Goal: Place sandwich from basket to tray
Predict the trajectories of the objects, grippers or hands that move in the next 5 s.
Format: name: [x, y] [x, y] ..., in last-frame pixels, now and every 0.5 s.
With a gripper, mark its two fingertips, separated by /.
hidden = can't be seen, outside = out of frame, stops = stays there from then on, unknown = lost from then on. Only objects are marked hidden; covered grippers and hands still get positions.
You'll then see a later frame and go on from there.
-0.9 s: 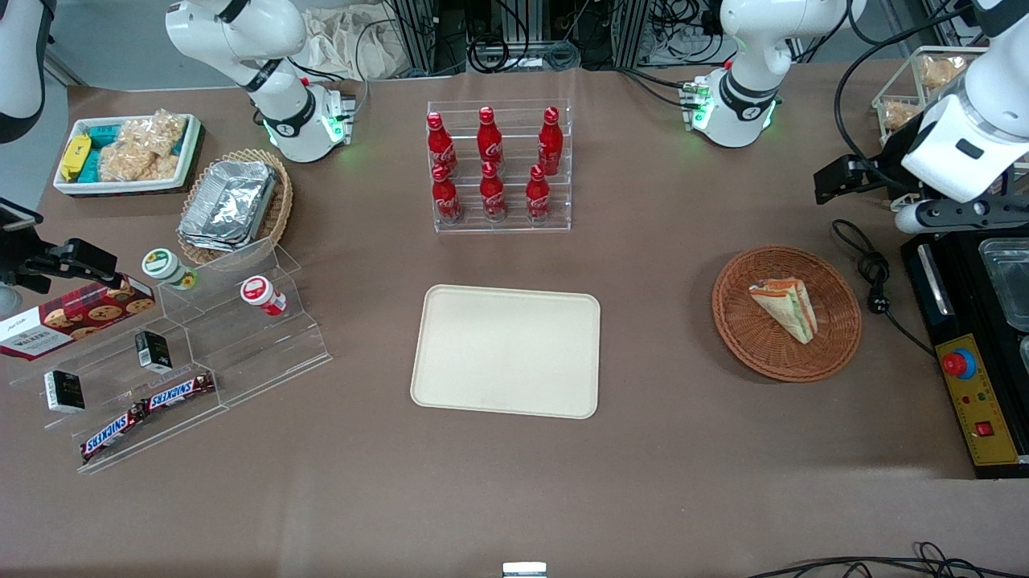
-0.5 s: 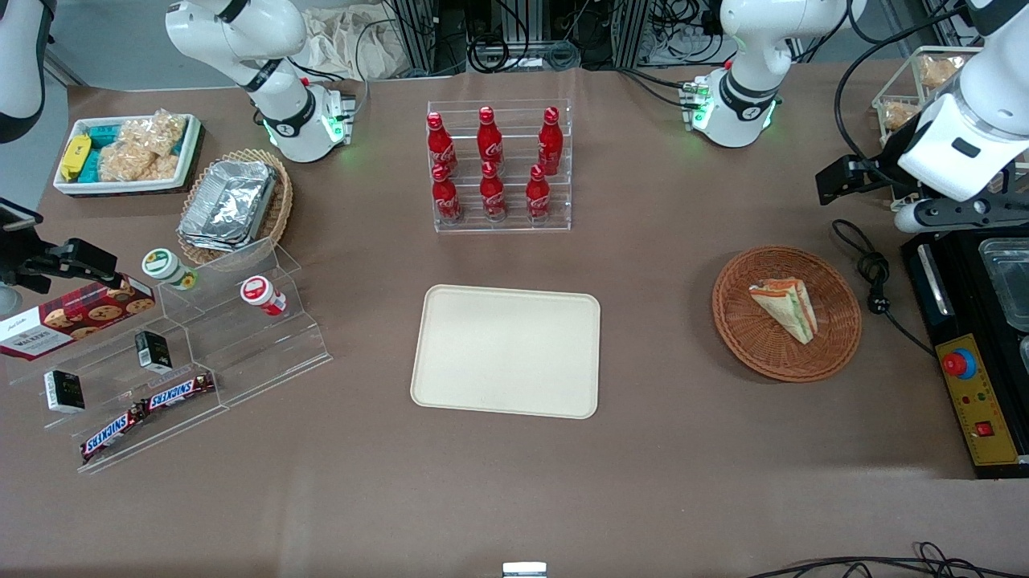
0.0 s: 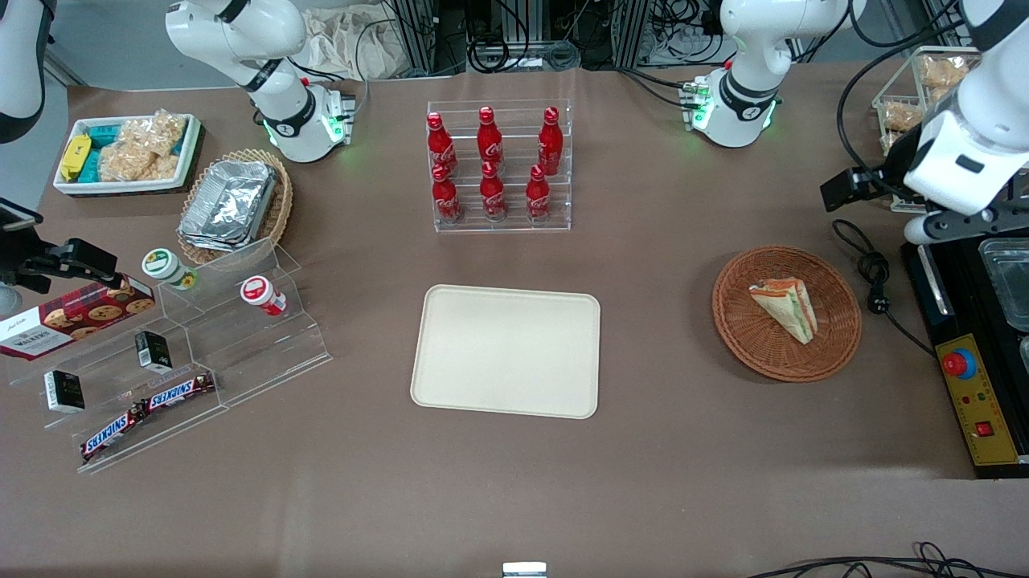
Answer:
wrapped triangular sandwich: [786, 307] [786, 307] [786, 307] [786, 307] [786, 307] [790, 304] [818, 295] [729, 294] [627, 310] [587, 336] [572, 347]
gripper: [830, 216]/[895, 204] [823, 251]/[873, 223] [794, 288]/[830, 258] [790, 305]/[820, 273] [785, 311]/[812, 280] [786, 307]/[800, 292] [815, 291]/[825, 284] [733, 286]/[743, 284] [613, 296]/[622, 296] [583, 330]/[591, 331] [563, 336]/[585, 337]

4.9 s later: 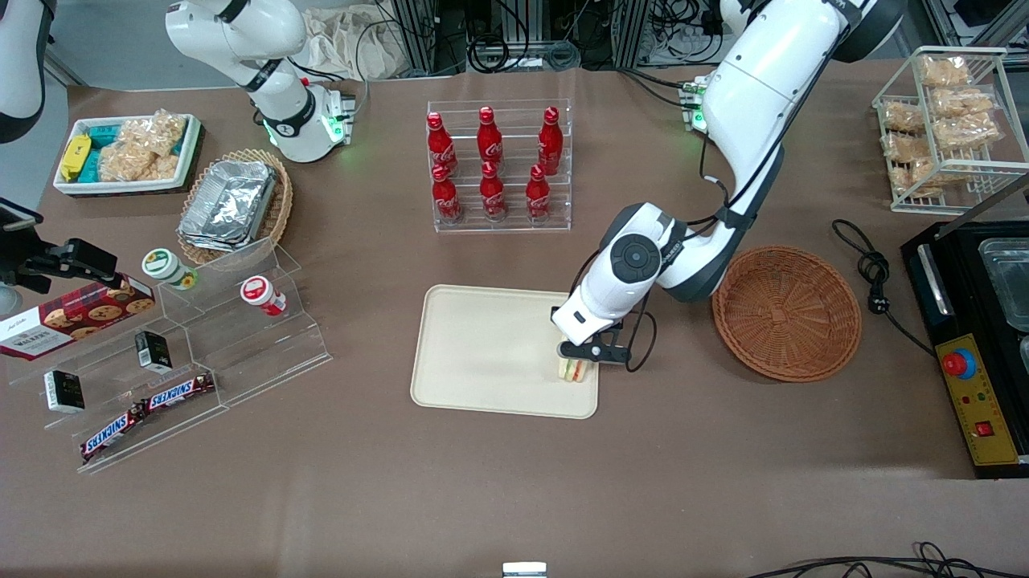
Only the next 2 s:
gripper: [569, 336]/[582, 337] [565, 346]/[609, 345] [658, 319]/[710, 308] [794, 242]/[853, 231] [823, 214]/[883, 202]

